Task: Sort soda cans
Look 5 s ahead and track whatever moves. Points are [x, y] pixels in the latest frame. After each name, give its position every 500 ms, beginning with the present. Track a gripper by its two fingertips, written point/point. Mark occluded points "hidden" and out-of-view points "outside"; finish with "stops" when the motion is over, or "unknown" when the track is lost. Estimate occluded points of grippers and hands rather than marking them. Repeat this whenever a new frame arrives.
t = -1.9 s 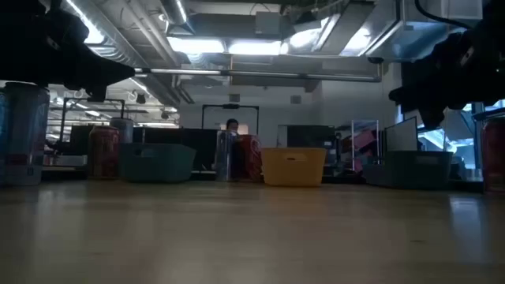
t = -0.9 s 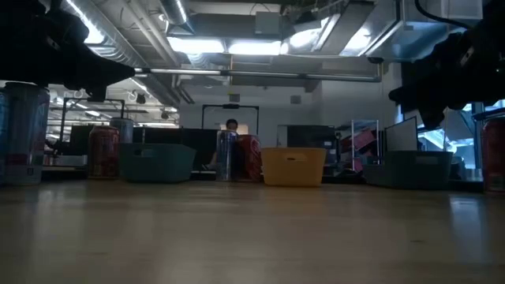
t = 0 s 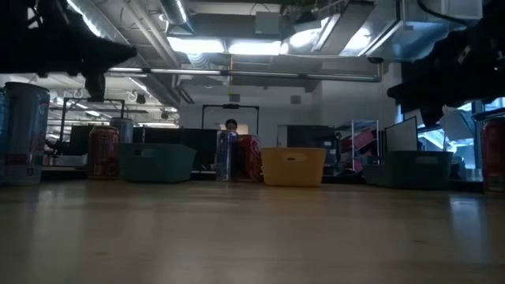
robot's left gripper: [136, 51]/[136, 51] [140, 11]/[140, 10] [151, 18]/[151, 18] [131, 28]/[132, 28] [127, 55]/[127, 55] [122, 61]/[130, 61] [111, 69]/[133, 70] [111, 70]/[133, 71] [112, 75]/[138, 78] [97, 108]/[126, 113] [96, 120]/[127, 126]
robot's right gripper: [387, 92]/[387, 93] [381, 67]/[381, 67] [380, 66]/[380, 67] [380, 71]/[380, 71] [379, 75]/[379, 76] [379, 79]/[379, 79] [380, 85]/[380, 85] stops

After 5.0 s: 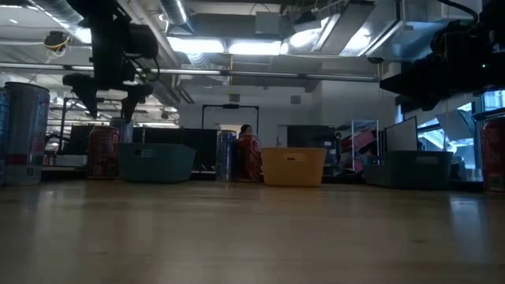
red soda can: [103, 152] [103, 152] [108, 144] [113, 136] [144, 106] [159, 121] [159, 143] [161, 143] [156, 150] [154, 154] [155, 155]
robot's left gripper: [96, 120]/[127, 126] [93, 134]/[124, 140] [96, 137]/[120, 143] [102, 124]/[125, 129] [134, 94]/[156, 94] [147, 108]/[168, 109] [150, 126]/[171, 130] [154, 125]/[174, 128] [146, 135]/[167, 139] stops

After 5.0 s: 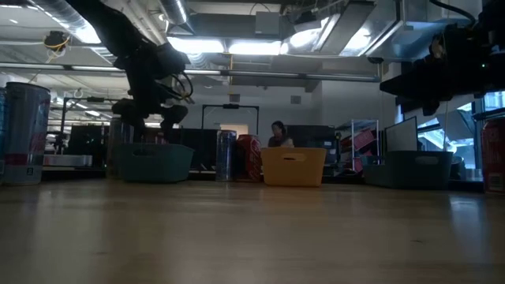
robot's left gripper: [147, 136]/[169, 140] [175, 94]/[194, 92] [209, 73]/[223, 65] [212, 67]/[228, 56] [217, 55]/[233, 43] [242, 60]/[258, 52] [252, 98]/[262, 98] [248, 132]/[256, 135] [249, 135]/[257, 138] [249, 144]/[258, 146] [250, 144]/[257, 145]

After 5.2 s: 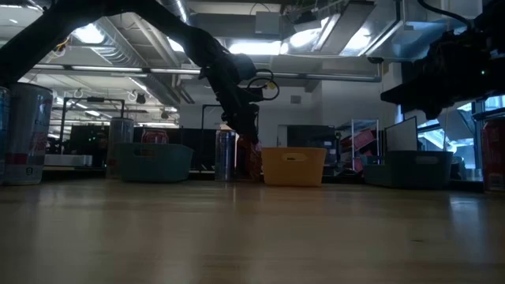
red soda can: [249, 159] [250, 151] [249, 134] [238, 93] [196, 91] [178, 125] [178, 140] [176, 154] stops
robot's left gripper: [251, 143]/[257, 145] [252, 135]/[259, 137] [253, 116]/[260, 119] [237, 75]/[246, 74] [196, 75]/[207, 74] [180, 108]/[192, 109] [178, 121]/[192, 123] [175, 135]/[190, 137] [175, 137]/[189, 139] [174, 137]/[190, 140] [176, 127]/[196, 131]

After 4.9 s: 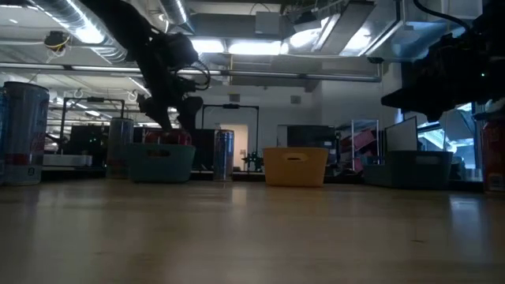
robot's left gripper: [174, 133]/[194, 137] [185, 94]/[204, 94] [187, 57]/[200, 45] [171, 39]/[175, 9] [96, 40]/outside outside outside outside outside outside outside

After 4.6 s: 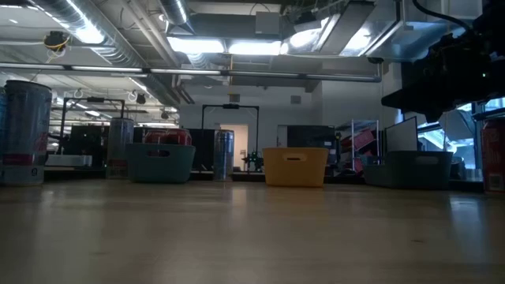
red soda can: hidden hidden hidden hidden [132, 65] [153, 100] [150, 133] [149, 149] [150, 152] stops
robot's left gripper: outside outside outside [3, 20]/outside [133, 51]/[141, 44] [145, 82]/[156, 84] [141, 116]/[152, 120] [140, 135]/[150, 139] [145, 135]/[157, 140] [146, 131]/[161, 136] [162, 75]/[178, 69]
robot's right gripper: [382, 103]/[382, 103] [382, 103]/[382, 103] [382, 102]/[382, 102] [381, 99]/[381, 99] [381, 100]/[381, 100] [381, 100]/[381, 101] [381, 100]/[381, 101] [381, 100]/[381, 101] [381, 100]/[381, 101] [381, 100]/[381, 101] [379, 86]/[379, 87]

